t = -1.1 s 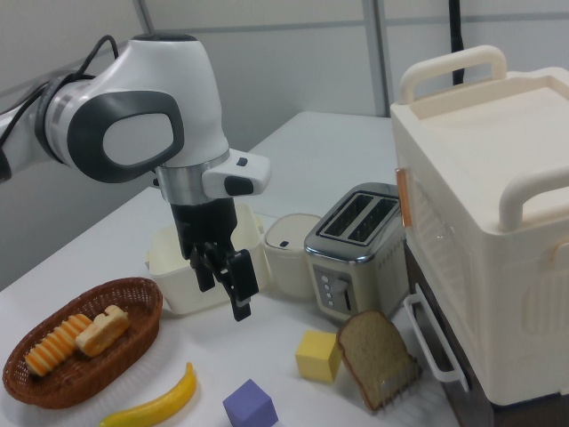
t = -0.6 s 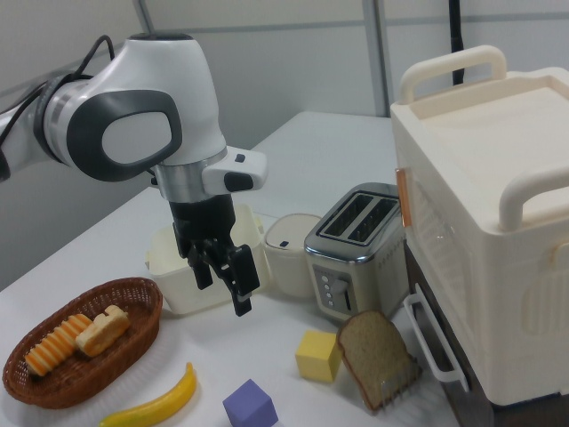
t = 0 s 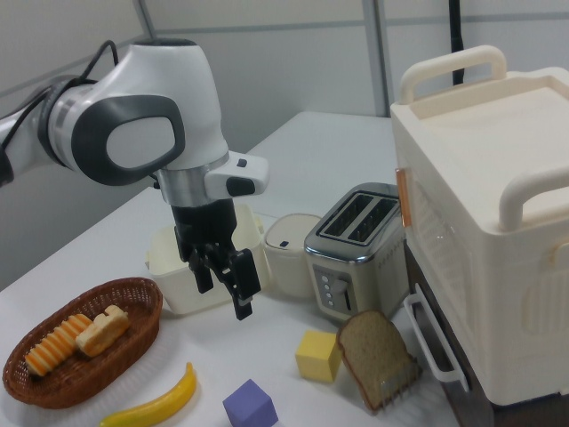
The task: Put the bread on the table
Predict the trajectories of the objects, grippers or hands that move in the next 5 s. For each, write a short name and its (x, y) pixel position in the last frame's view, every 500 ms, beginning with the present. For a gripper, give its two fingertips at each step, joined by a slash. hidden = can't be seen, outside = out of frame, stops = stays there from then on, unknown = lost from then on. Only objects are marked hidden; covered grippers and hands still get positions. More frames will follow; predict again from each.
golden segmented bread roll: (102, 331) (102, 331) (102, 331) (102, 331) (102, 331) (102, 331) (102, 331) (102, 331) (104, 330) (113, 326) (122, 321)
gripper: (244, 315)/(209, 291) (217, 300)/(190, 280) (147, 288)/(121, 274) (111, 320)/(84, 313) (112, 317)/(87, 307) (117, 320)/(98, 305) (119, 326)/(102, 312) (118, 326)/(101, 311) (114, 335)/(98, 321) (111, 340)/(102, 334) (128, 326)/(126, 324)

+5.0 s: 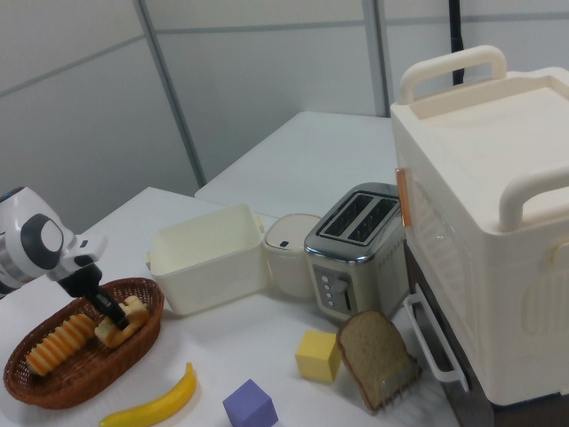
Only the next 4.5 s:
golden segmented bread roll: (122, 322) (131, 304) (157, 299) (186, 296) (214, 295) (224, 313) (231, 338) (238, 363) (242, 375) (242, 375)
gripper: (127, 327)/(124, 324) (139, 311)/(136, 310) (122, 286)/(119, 285) (170, 277)/(167, 276) (221, 302)/(218, 301) (230, 320)/(226, 319) (237, 320)/(216, 310) (246, 308)/(225, 296) (245, 301)/(212, 278) (246, 303)/(214, 278)

